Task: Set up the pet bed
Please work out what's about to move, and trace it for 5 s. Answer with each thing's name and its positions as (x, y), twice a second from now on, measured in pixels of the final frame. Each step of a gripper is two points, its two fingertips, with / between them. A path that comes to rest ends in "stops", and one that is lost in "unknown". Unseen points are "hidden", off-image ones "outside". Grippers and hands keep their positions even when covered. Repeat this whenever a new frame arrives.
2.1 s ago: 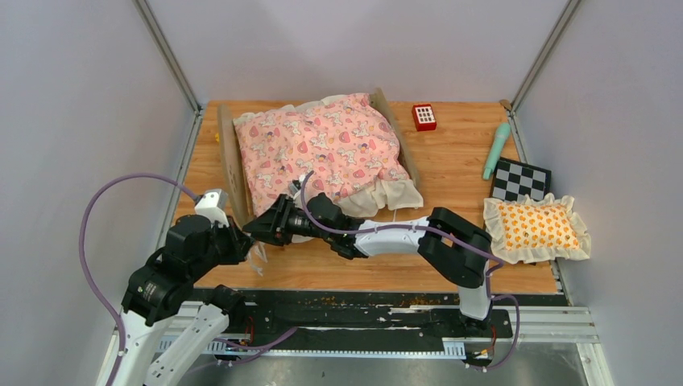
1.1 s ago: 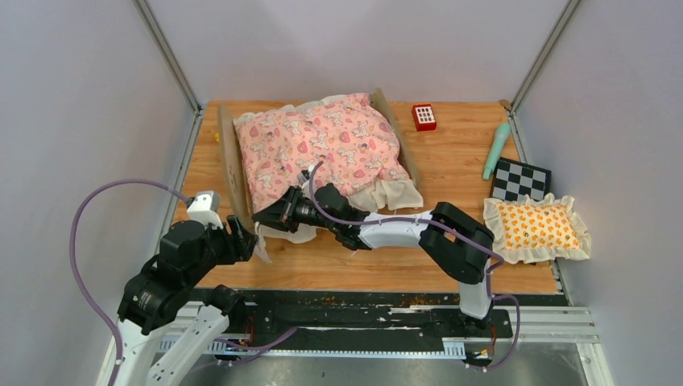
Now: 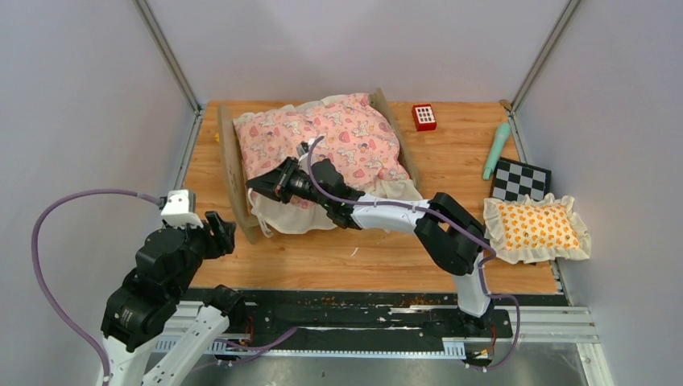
robot's left gripper: (211, 224)/(235, 222) (211, 218)/(235, 217) (208, 212)/(236, 212) (238, 190)/(261, 195) (253, 191)/(268, 194) (257, 185)/(263, 186) (259, 185)/(263, 186) (259, 187)/(259, 187) (253, 183)/(253, 183) (253, 187)/(253, 187) (251, 194)/(251, 194)
robot's right gripper: (249, 182)/(249, 182) (252, 174)/(252, 175) (255, 165)/(255, 166) (258, 170)/(258, 171) (261, 170)/(261, 171) (262, 171)/(263, 172) (263, 173)/(263, 174) (264, 175)/(265, 176) (265, 176)/(267, 180) (271, 196)/(274, 195) (258, 206)/(260, 201)

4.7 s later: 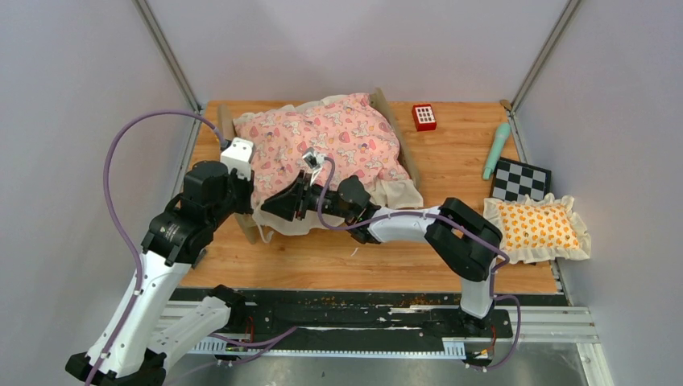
robot's left gripper: (252, 187)/(252, 187) (251, 195)/(251, 195) (250, 193)/(250, 193) (250, 193)/(250, 193) (250, 192)/(250, 192) (250, 192)/(250, 192) (240, 187)/(253, 190) (212, 181)/(232, 184) (205, 182)/(226, 184) (201, 184)/(223, 186) (201, 187)/(223, 189)
robot's right gripper: (262, 204)/(265, 200) (251, 206)/(254, 200) (249, 206)/(253, 199) (243, 208)/(247, 201) (246, 203)/(251, 197) (243, 199)/(244, 198) (246, 194)/(247, 194) (251, 177)/(251, 176) (250, 166)/(250, 166) (244, 177)/(244, 177) (244, 186)/(245, 186)

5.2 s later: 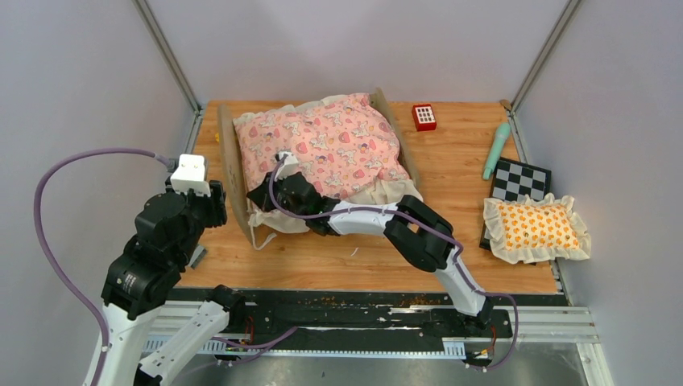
robot's left gripper: (204, 189)/(225, 191) (203, 190)/(225, 192) (203, 192)/(225, 194) (211, 193)/(237, 194) (228, 196)/(247, 195) (231, 198)/(238, 196) (237, 189)/(243, 188) stops
robot's right gripper: (250, 194)/(250, 193) (247, 204)/(254, 200) (244, 213)/(252, 208) (277, 224)/(285, 217) (296, 240)/(303, 232) (305, 263)/(310, 253) (296, 263)/(301, 251) (281, 247)/(287, 235) (276, 237)/(284, 221) (265, 233)/(274, 216) (258, 230)/(266, 214)

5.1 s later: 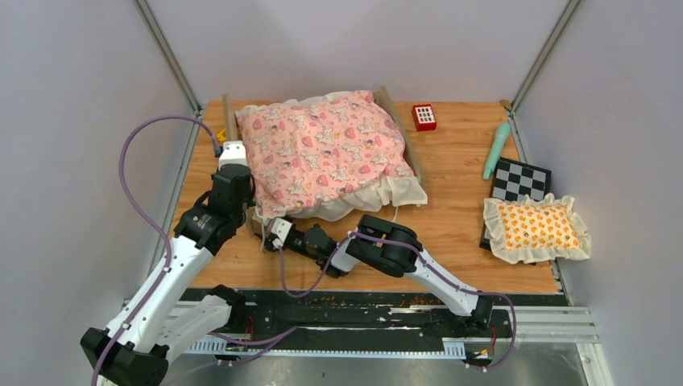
robot's left gripper: (236, 188)/(241, 187) (236, 189)/(241, 188) (238, 193)/(243, 193) (243, 192)/(248, 191) (244, 190)/(249, 190) (244, 190)/(249, 190) (245, 190)/(249, 190) (236, 189)/(252, 188) (215, 197)/(235, 194) stops
robot's right gripper: (258, 230)/(265, 215) (268, 230)/(268, 230) (281, 255)/(281, 254) (287, 257)/(287, 256) (293, 258)/(294, 257) (286, 275)/(287, 273) (302, 284)/(305, 277) (289, 271)/(296, 254) (261, 266)/(261, 249) (267, 264)/(266, 249) (268, 262)/(267, 247)

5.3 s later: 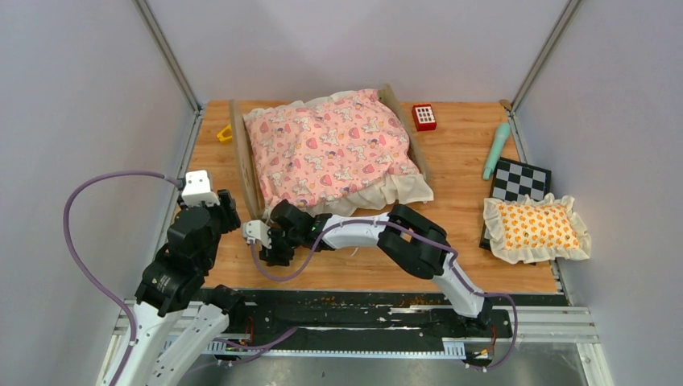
robot's left gripper: (212, 202)/(233, 199) (214, 202)/(235, 199) (213, 203)/(234, 201) (212, 203)/(234, 201) (215, 205)/(236, 203) (216, 205)/(238, 203) (217, 205)/(238, 203) (216, 206)/(238, 204) (209, 208)/(232, 205) (201, 210)/(224, 206) (201, 210)/(224, 206)
robot's right gripper: (269, 263)/(268, 251) (268, 265)/(268, 265) (253, 261)/(253, 261) (268, 247)/(268, 246) (289, 253)/(289, 252) (295, 261)/(295, 261) (298, 277)/(299, 275) (293, 263)/(297, 255) (266, 260)/(276, 251) (263, 252)/(275, 246) (270, 256)/(273, 254)

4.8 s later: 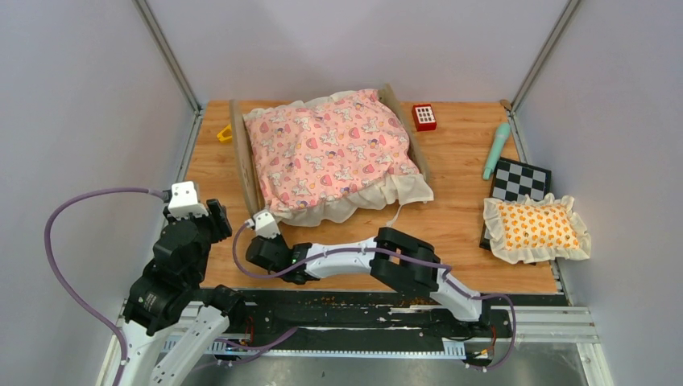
robot's right gripper: (269, 253)/(274, 250) (275, 259)/(275, 258) (285, 259)/(285, 258) (292, 249)/(292, 248) (267, 260)/(272, 252) (273, 252)/(280, 243) (276, 248)/(284, 240) (276, 253)/(276, 253) (283, 269)/(283, 268) (280, 264)/(284, 256) (266, 243)/(274, 233)

